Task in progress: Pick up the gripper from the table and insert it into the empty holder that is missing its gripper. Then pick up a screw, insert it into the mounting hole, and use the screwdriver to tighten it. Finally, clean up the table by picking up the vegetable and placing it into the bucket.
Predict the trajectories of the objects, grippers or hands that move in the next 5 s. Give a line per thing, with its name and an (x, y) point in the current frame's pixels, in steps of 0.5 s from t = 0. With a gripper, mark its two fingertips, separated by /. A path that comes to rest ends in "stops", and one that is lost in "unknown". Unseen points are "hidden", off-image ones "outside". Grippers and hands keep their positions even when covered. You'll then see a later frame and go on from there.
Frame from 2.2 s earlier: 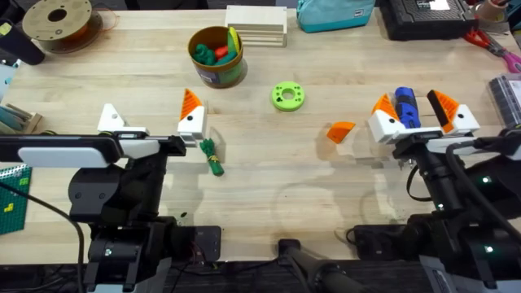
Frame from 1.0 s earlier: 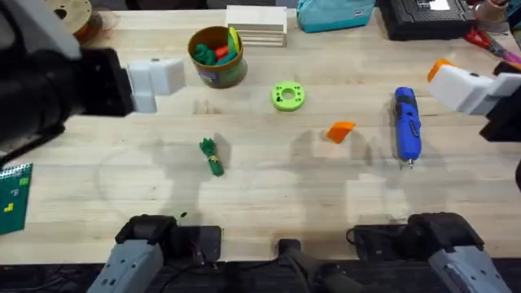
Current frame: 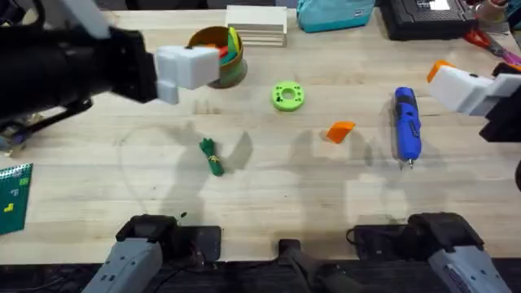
orange gripper finger: (339, 131) (339, 131) (339, 131) (339, 131) (339, 131) (339, 131) (339, 131) (339, 131) (340, 127) (317, 109) (267, 99)
left gripper: (192, 65)/(220, 49) (198, 80)/(243, 89) (204, 94)/(267, 128) (208, 103)/(276, 144) stops
right gripper: (427, 78)/(436, 91) (427, 78)/(436, 91) (427, 78)/(436, 91) (427, 78)/(436, 91) (427, 78)/(436, 91) (402, 94)/(410, 105) (354, 123)/(362, 127) (330, 134)/(339, 133) (335, 131)/(339, 131) (316, 108)/(319, 111) (272, 93)/(275, 99)

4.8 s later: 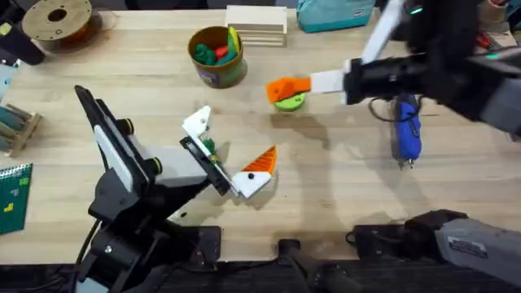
orange gripper finger: (282, 90) (246, 112) (229, 121) (225, 119) (217, 117) (207, 115) (203, 113) (199, 112) (202, 113) (212, 117) (234, 130)
left gripper: (209, 106)/(275, 145) (209, 106)/(275, 145) (209, 106)/(275, 145) (207, 105)/(273, 144) (203, 103)/(271, 139) (196, 102)/(266, 132) (192, 102)/(262, 129) (187, 101)/(258, 124) (190, 101)/(262, 128) (207, 107)/(270, 139) (260, 134)/(283, 164)
right gripper: (284, 85)/(286, 90) (254, 105)/(258, 112) (240, 111)/(244, 119) (234, 109)/(239, 117) (224, 108)/(228, 117) (207, 106)/(213, 116) (202, 105)/(209, 115) (197, 104)/(203, 113) (200, 104)/(206, 114) (206, 105)/(213, 116) (204, 104)/(214, 116)

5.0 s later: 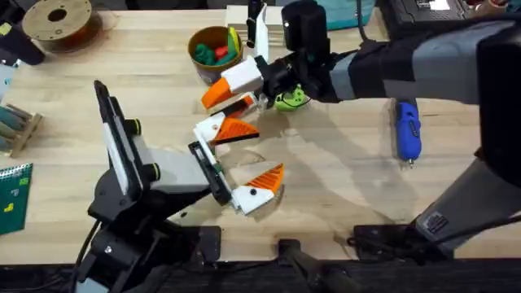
orange gripper finger: (234, 130) (234, 130) (234, 130) (234, 130) (234, 130) (234, 130) (233, 130) (230, 126) (224, 123) (219, 121) (216, 119)
left gripper: (260, 134)/(283, 164) (260, 135)/(284, 164) (260, 135)/(284, 164) (260, 135)/(284, 164) (260, 135)/(284, 164) (260, 135)/(284, 164) (260, 135)/(283, 164) (256, 128)/(282, 159) (250, 122)/(279, 154) (244, 118)/(276, 148) (239, 113)/(274, 145)
right gripper: (204, 104)/(214, 116) (230, 64)/(239, 84) (282, 52)/(291, 77) (267, 85)/(273, 103) (252, 118)/(255, 129) (242, 128)/(247, 134) (241, 128)/(247, 133) (235, 121)/(242, 128) (229, 116)/(235, 124) (221, 114)/(229, 121) (217, 111)/(224, 119)

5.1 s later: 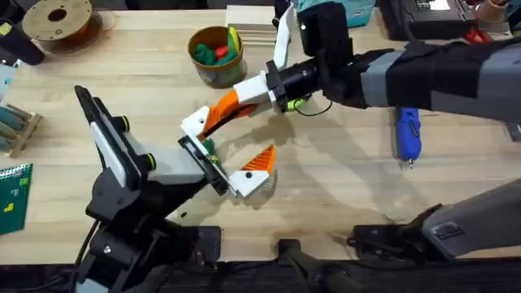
orange gripper finger: (216, 118) (215, 118) (230, 128) (233, 129) (233, 129) (233, 129) (231, 128) (228, 125) (225, 123) (226, 125) (230, 128)
left gripper: (239, 112)/(274, 144) (238, 112)/(274, 143) (256, 125)/(282, 159) (259, 128)/(283, 163) (259, 129)/(283, 164) (259, 129)/(284, 164) (257, 126)/(283, 163) (254, 122)/(281, 159) (250, 118)/(279, 155) (251, 120)/(281, 158) (254, 123)/(283, 163)
right gripper: (216, 110)/(223, 118) (215, 110)/(222, 118) (212, 101)/(221, 109) (212, 96)/(225, 109) (250, 105)/(260, 121) (242, 124)/(250, 133) (241, 122)/(248, 129) (237, 119)/(243, 126) (231, 115)/(238, 123) (225, 113)/(233, 121) (227, 100)/(242, 110)

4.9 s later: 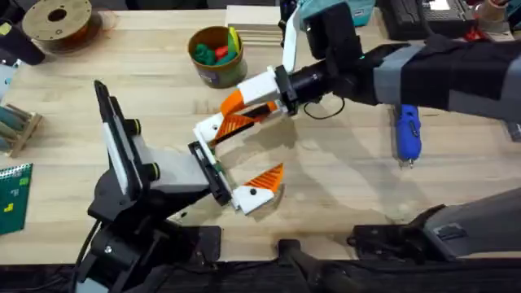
right gripper: (221, 111)/(236, 119) (249, 59)/(267, 74) (256, 88)/(272, 91) (262, 111)/(275, 105) (264, 108)/(276, 102) (272, 104)/(277, 100) (275, 100)/(278, 98) (275, 97)/(278, 95) (275, 93)/(278, 91) (262, 94)/(265, 93) (229, 103)/(232, 100)

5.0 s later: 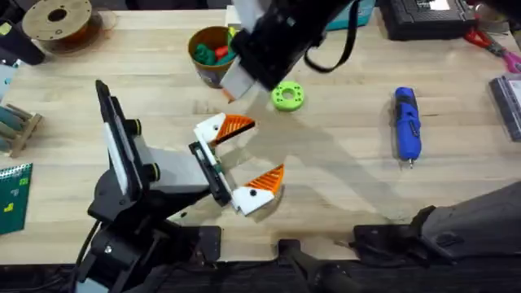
orange gripper finger: (230, 128) (230, 128) (230, 128) (230, 128) (231, 128) (231, 128) (231, 128) (231, 128) (231, 128) (235, 133) (239, 140)
small black screw: hidden hidden hidden hidden hidden (216, 127) (216, 127) (216, 127) (216, 127) (219, 133) (223, 140)
left gripper: (255, 123)/(283, 164) (255, 123)/(283, 164) (255, 123)/(283, 164) (255, 123)/(283, 164) (255, 123)/(283, 164) (256, 123)/(283, 164) (256, 123)/(283, 164) (256, 123)/(283, 164) (256, 123)/(283, 164) (259, 128)/(280, 158) (263, 134)/(275, 151)
right gripper: (229, 103)/(232, 100) (215, 129)/(218, 126) (215, 129)/(218, 126) (215, 129)/(218, 126) (214, 129)/(217, 127) (206, 133)/(221, 123) (219, 120)/(243, 100) (285, 126)/(309, 101) (300, 149)/(317, 117) (325, 136)/(346, 113) (356, 113)/(384, 104)

